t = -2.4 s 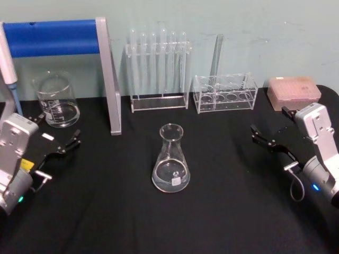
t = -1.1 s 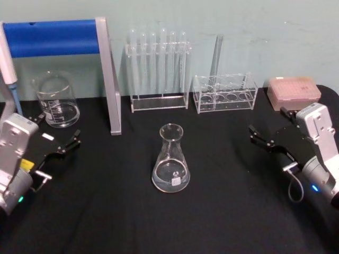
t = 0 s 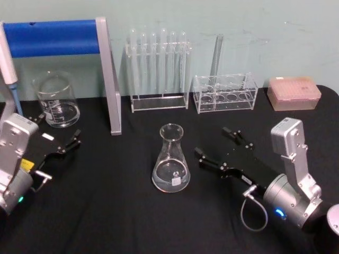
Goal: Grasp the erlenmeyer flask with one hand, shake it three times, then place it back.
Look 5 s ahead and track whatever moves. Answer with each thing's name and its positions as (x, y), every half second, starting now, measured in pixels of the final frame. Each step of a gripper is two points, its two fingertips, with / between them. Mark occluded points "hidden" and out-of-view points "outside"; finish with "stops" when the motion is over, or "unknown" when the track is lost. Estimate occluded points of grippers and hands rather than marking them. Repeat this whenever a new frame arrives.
glass erlenmeyer flask: (171, 160) (171, 160) (171, 160) (171, 160) (171, 160) (171, 160) (173, 155) (176, 148) (183, 137) (186, 133) (185, 133)
robot's right gripper: (198, 150)/(225, 130) (179, 160)/(204, 137) (164, 155)/(187, 132) (158, 148)/(182, 126) (155, 146)/(179, 124) (157, 144)/(178, 125) (162, 139)/(173, 130) (166, 131)/(177, 121) (177, 111)/(190, 101) stops

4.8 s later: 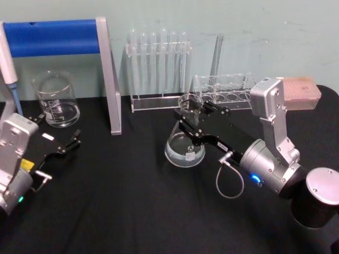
glass erlenmeyer flask: (185, 133) (185, 134) (165, 148) (144, 165) (135, 173) (162, 149) (200, 123) (222, 114) (208, 122) (170, 141) (132, 160)
robot's right gripper: (179, 110)/(191, 101) (178, 111)/(190, 102) (166, 119)/(178, 109) (129, 145)/(141, 132) (113, 160)/(124, 145) (152, 125)/(164, 114) (205, 94)/(219, 86) (233, 86)/(247, 80) (197, 96)/(211, 89) (137, 123)/(150, 111) (119, 138)/(131, 125)

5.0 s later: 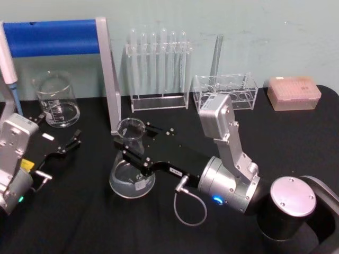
glass erlenmeyer flask: (132, 160) (162, 140) (199, 116) (202, 116) (204, 116) (168, 135) (141, 155) (164, 146) (198, 128) (233, 111) (222, 115)
robot's right gripper: (119, 138)/(131, 125) (147, 118)/(159, 107) (194, 93)/(208, 85) (228, 83)/(242, 76) (209, 90)/(223, 83) (158, 112)/(171, 102) (124, 137)/(136, 124) (141, 124)/(153, 112) (196, 95)/(209, 87) (235, 85)/(250, 78) (214, 92)/(228, 84)

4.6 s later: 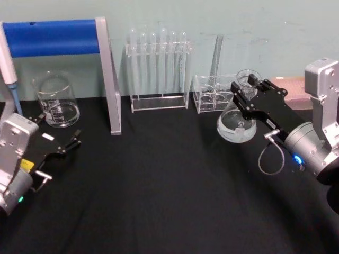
glass erlenmeyer flask: (239, 108) (217, 116) (195, 125) (182, 134) (181, 143) (180, 152) (180, 157) (180, 158) stops
robot's right gripper: (236, 84)/(250, 78) (206, 94)/(219, 86) (176, 105)/(189, 96) (174, 112)/(186, 102) (172, 124)/(184, 115) (172, 132)/(184, 123) (171, 136)/(182, 128) (171, 137)/(182, 128) (167, 139)/(186, 125) (164, 142)/(190, 123) (166, 151)/(190, 129)

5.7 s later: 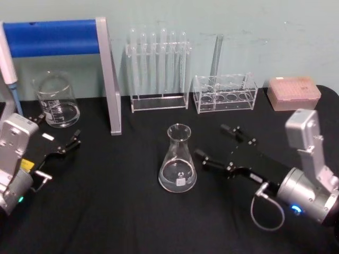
robot's right gripper: (198, 152)/(222, 128) (227, 114)/(258, 97) (226, 121)/(256, 101) stops

